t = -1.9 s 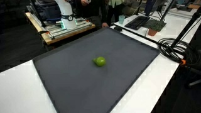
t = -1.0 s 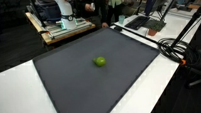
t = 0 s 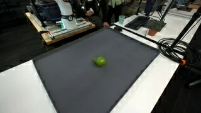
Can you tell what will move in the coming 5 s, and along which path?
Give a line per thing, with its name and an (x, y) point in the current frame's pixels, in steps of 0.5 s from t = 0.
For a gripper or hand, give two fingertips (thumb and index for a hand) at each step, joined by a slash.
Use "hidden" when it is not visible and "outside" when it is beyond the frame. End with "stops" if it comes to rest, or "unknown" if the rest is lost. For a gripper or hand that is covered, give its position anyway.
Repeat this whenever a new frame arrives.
hand on the left: (91, 11)/(92, 13) outside (91, 6)/(93, 8) outside (94, 1)/(95, 4) (93, 4)/(95, 7) (92, 8)/(94, 10) (93, 9)/(94, 11) (94, 10)/(95, 12) (94, 9)/(95, 11) (94, 7)/(95, 9)
gripper: (86, 13)/(97, 10) (84, 33)/(94, 29) (85, 33)/(95, 29) (91, 37)/(100, 33) (87, 45)/(95, 41) (87, 46)/(96, 42) (85, 53)/(94, 49) (87, 58)/(96, 53) (89, 61)/(97, 56) (92, 62)/(98, 58) (94, 62)/(98, 59)

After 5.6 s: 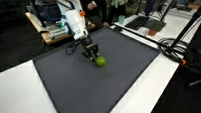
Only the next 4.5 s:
green pear: (100, 62) (99, 59) (99, 57) (99, 57) (98, 57) (98, 57) (99, 59) (99, 60) stops
gripper: (94, 62)/(97, 59) (93, 59)/(96, 57) (93, 58)/(96, 55) (92, 57)/(96, 55) (92, 57)/(96, 55) (92, 58)/(96, 55) (94, 58)/(97, 56) (93, 60)/(97, 58) (92, 61)/(96, 58) (89, 61)/(97, 56)

